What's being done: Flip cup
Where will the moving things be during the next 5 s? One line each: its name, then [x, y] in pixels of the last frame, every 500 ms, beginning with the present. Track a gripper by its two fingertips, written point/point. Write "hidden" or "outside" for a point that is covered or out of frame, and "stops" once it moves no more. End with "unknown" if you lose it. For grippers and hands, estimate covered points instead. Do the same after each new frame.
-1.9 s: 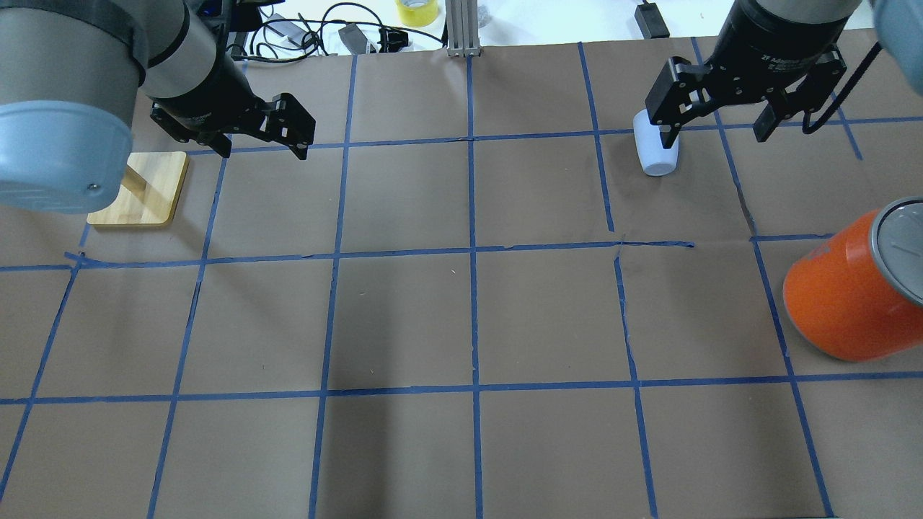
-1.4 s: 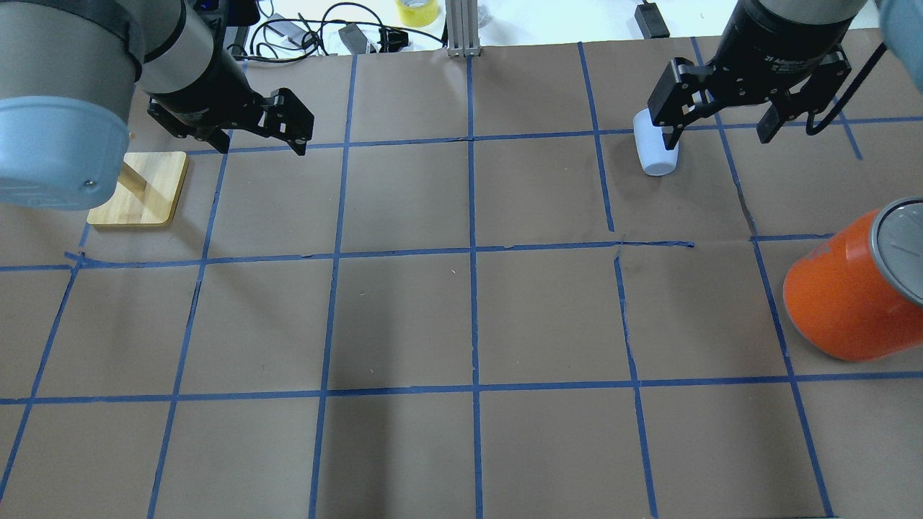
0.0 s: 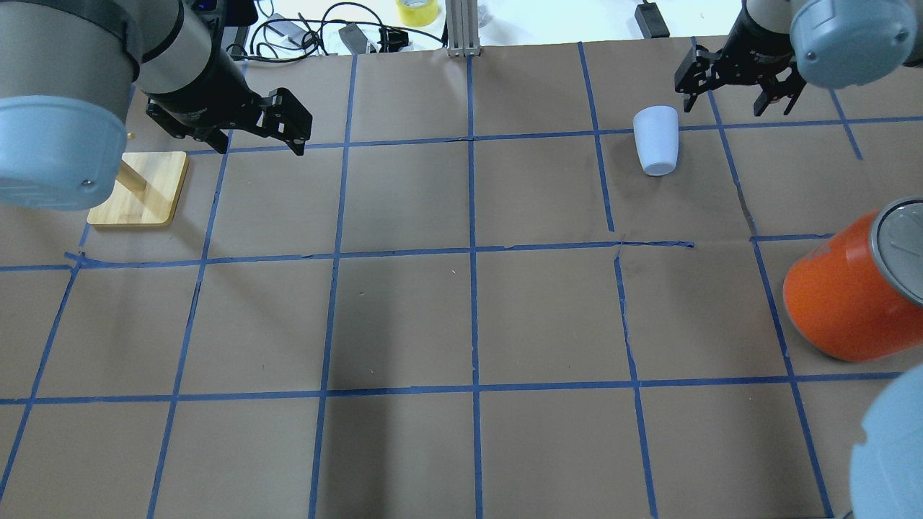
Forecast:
pale blue cup: [656, 140] [656, 140] [657, 141] [660, 143] [659, 144] [658, 143] [656, 145] [644, 154] [602, 147] [564, 156] [529, 172]
robot's right gripper: [689, 108]/[752, 112] [662, 125]/[714, 132] [643, 136]/[690, 141] [638, 138]/[683, 137] [637, 128]/[682, 127] [634, 121]/[679, 128] [635, 125]/[674, 134] [630, 142]/[647, 145] [592, 132]/[609, 130] [528, 146]/[544, 140] [490, 172]/[504, 163]

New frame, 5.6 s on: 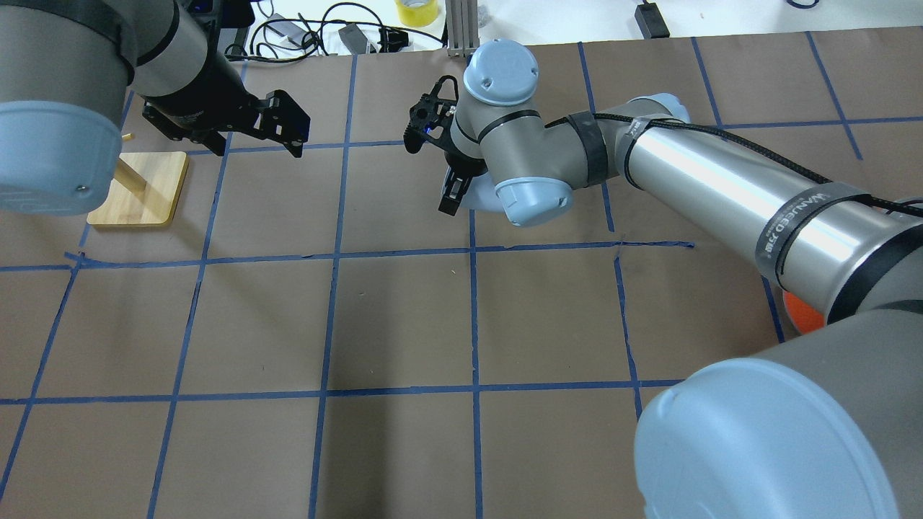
pale blue cup: [485, 192] [464, 200] [443, 208] [432, 213] [431, 214] [430, 215] [430, 215] [430, 215] [430, 215] [433, 214] [419, 200]
robot's left gripper: [226, 149]/[297, 149] [226, 149]/[296, 149] [226, 149]/[297, 149] [226, 149]/[297, 149] [226, 149]/[296, 149] [236, 143]/[304, 143] [287, 157]/[344, 155] [339, 190]/[386, 183] [379, 213]/[419, 202] [414, 211]/[446, 194] [433, 195]/[441, 190]
robot's right gripper: [453, 195]/[459, 180] [433, 204]/[434, 188] [413, 220]/[414, 204] [411, 227]/[412, 208] [417, 236]/[418, 190] [445, 215]/[451, 169] [516, 169]/[531, 125] [547, 147]/[576, 110] [570, 126]/[612, 97] [580, 110]/[626, 82] [589, 104]/[639, 77]

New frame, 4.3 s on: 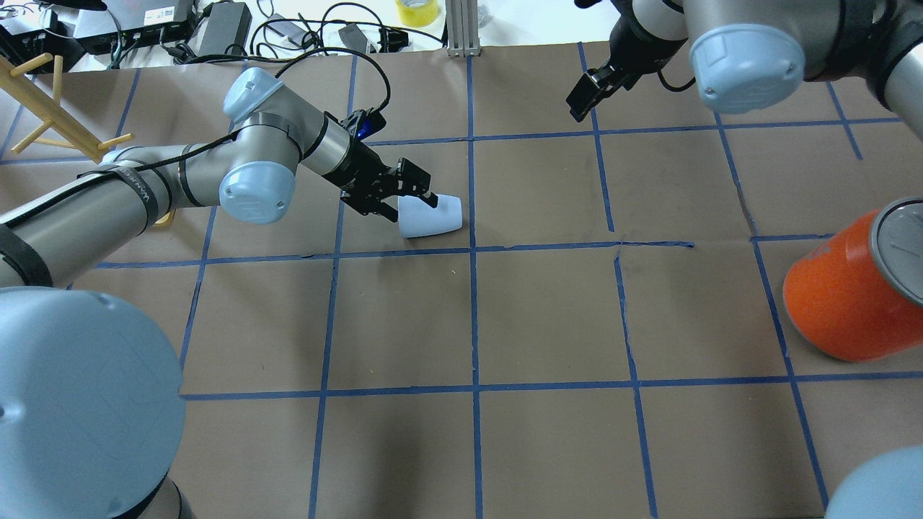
pale blue cup: [430, 215] [438, 213] [393, 181] [342, 145] [305, 131] [286, 148] [266, 165] stops
robot's left gripper: [397, 215]/[433, 202] [427, 205]/[447, 194] [428, 175]/[431, 174] [369, 124]/[373, 123] [306, 126]/[310, 128] [282, 152]/[285, 154] [278, 166]/[283, 169] [258, 146]/[293, 165] [234, 108]/[283, 137] [206, 87]/[270, 119] [199, 110]/[270, 133]
robot's right gripper: [577, 115]/[622, 87] [584, 108]/[630, 80] [597, 102]/[652, 78] [616, 104]/[678, 86] [629, 97]/[696, 89] [657, 113]/[731, 104] [667, 135]/[748, 134] [675, 148]/[760, 152] [665, 146]/[746, 149] stops

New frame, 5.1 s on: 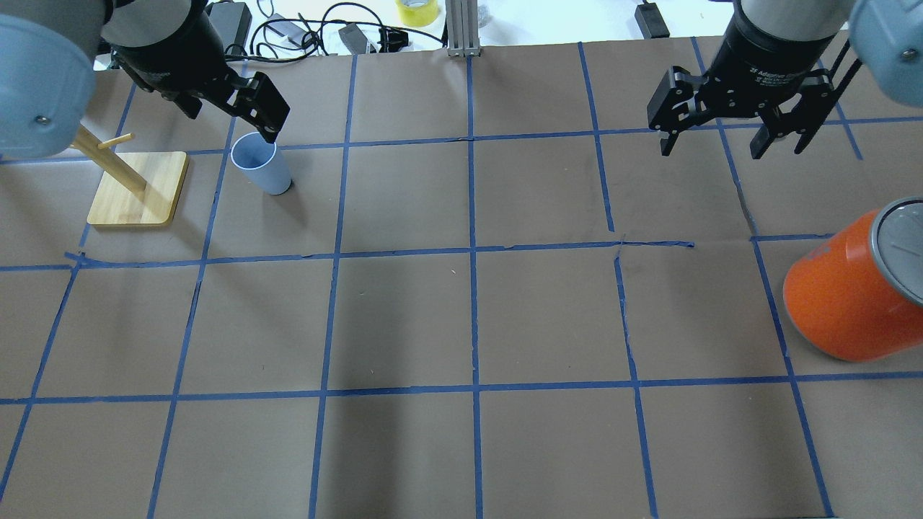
robot's left gripper: [200, 116]/[271, 137] [203, 145]/[276, 162] [202, 146]/[275, 163] [201, 146]/[273, 163] [199, 146]/[272, 163] [198, 146]/[270, 163] [196, 146]/[269, 163] [195, 149]/[267, 166] [177, 150]/[250, 164] stops

